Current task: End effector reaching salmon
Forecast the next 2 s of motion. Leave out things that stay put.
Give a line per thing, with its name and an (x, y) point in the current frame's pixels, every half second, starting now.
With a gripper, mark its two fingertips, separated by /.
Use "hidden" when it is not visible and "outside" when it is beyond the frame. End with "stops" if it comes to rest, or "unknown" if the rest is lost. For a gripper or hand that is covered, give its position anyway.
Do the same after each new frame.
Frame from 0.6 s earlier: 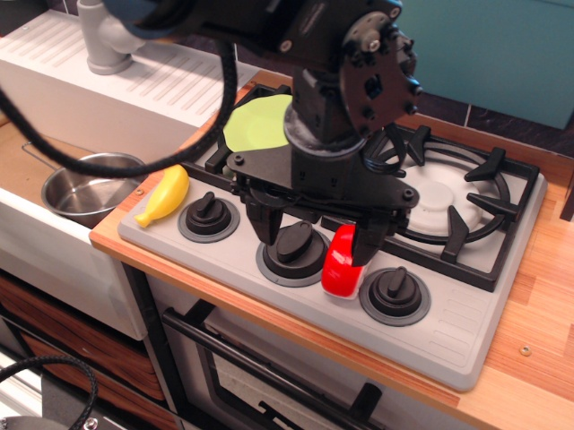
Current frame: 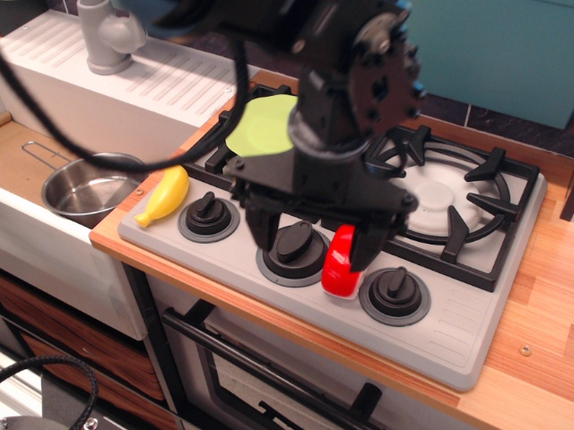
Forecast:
black robot gripper: (265, 250)/(357, 271) (297, 236)/(388, 256) (325, 226)/(413, 245) (312, 236)/(399, 254) (298, 247)/(385, 264)

